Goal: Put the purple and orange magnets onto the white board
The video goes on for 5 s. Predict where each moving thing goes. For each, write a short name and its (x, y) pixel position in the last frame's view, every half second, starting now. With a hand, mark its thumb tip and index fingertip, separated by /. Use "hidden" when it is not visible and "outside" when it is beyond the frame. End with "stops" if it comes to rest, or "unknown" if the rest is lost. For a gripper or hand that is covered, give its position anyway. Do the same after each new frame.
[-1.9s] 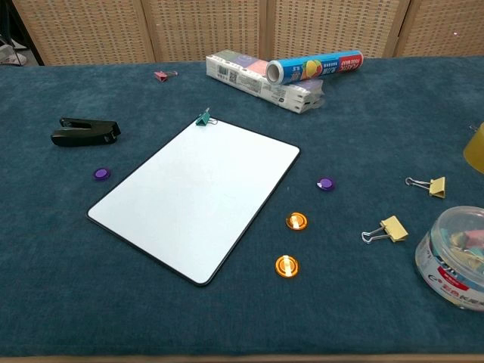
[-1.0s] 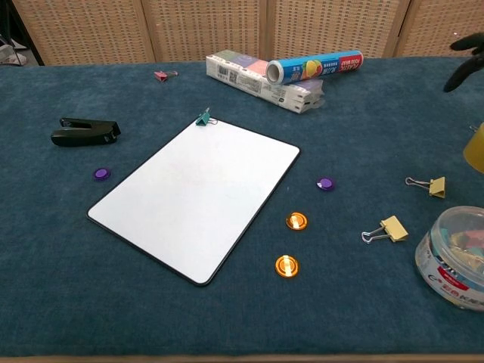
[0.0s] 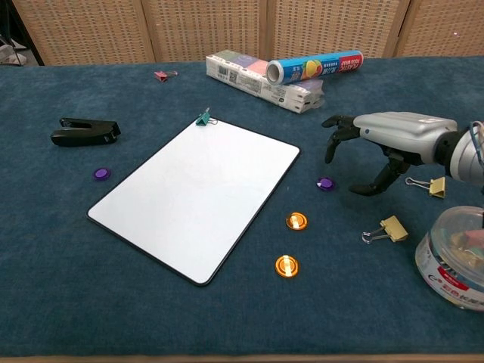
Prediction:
purple round magnet: (326, 184) (326, 184) (326, 184) (326, 184) (326, 184) (323, 180) (282, 164) (257, 173) (247, 177) stops
right robot hand: (350, 188)/(327, 162) (337, 194)/(315, 168) (332, 193)/(314, 172) (330, 193)/(314, 175) (330, 191)/(318, 178) (327, 187)/(316, 175) (286, 172)/(275, 159) (262, 178)/(248, 162) (257, 177)/(239, 157) (284, 202)/(260, 172) (299, 225)/(276, 194)

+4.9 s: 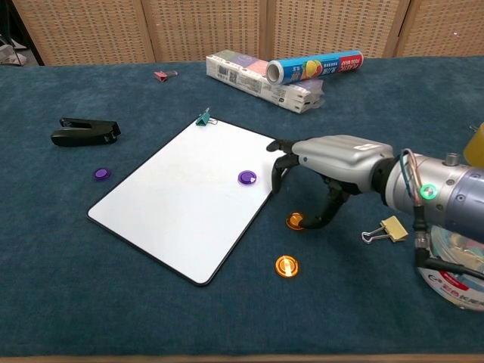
orange round magnet: (296, 222) (296, 222) (296, 220) (293, 216) (272, 215) (233, 216) (219, 219) stops
right robot hand: (299, 223)/(275, 191) (299, 231)/(279, 203) (298, 232)/(282, 210) (296, 226)/(283, 210) (274, 225)/(262, 209) (235, 227)/(224, 211) (228, 231)/(212, 207) (259, 250)/(230, 212) (292, 277)/(261, 239) (292, 283)/(269, 251) (287, 278)/(271, 255)

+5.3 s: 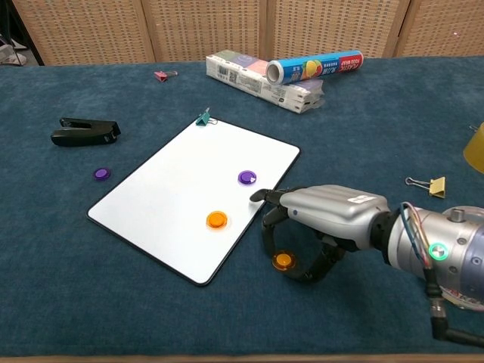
orange round magnet: (284, 261) (247, 239) (202, 220) (177, 212) (173, 209) stops
right robot hand: (285, 272)/(273, 256) (249, 253)/(234, 234) (202, 231)/(191, 215) (176, 222)/(168, 207) (174, 213)/(162, 197) (176, 182)/(152, 154) (286, 141)/(251, 82) (368, 137)/(326, 43) outside outside outside
left robot hand: outside outside outside outside outside outside outside outside outside (56, 186)/(97, 113) (81, 178)/(113, 138)

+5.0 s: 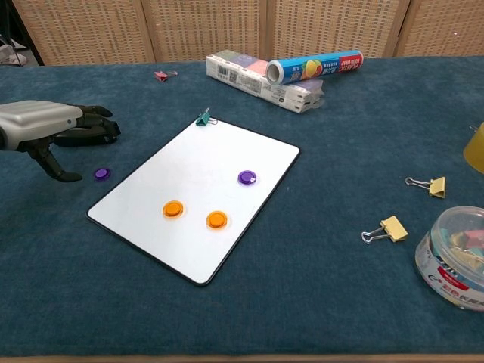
purple round magnet: (102, 174) (102, 174) (102, 174) (102, 174) (103, 174) (104, 173) (106, 168) (132, 154) (176, 158) (200, 168) (203, 169)
left robot hand: (81, 178)/(113, 138) (86, 179)/(111, 149) (90, 181)/(109, 160) (95, 181)/(111, 163) (98, 182)/(112, 167) (100, 182)/(112, 168) (102, 176)/(114, 162) (128, 162)/(140, 147) (172, 166)/(184, 152) (196, 177)/(208, 162) (196, 172)/(213, 149)

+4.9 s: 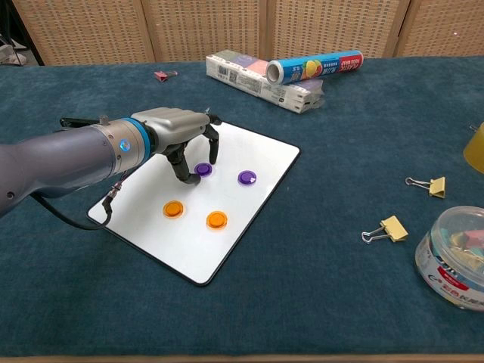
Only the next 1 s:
left robot hand: (199, 178)/(213, 163) (186, 145)/(216, 95) (58, 105)/(79, 22)

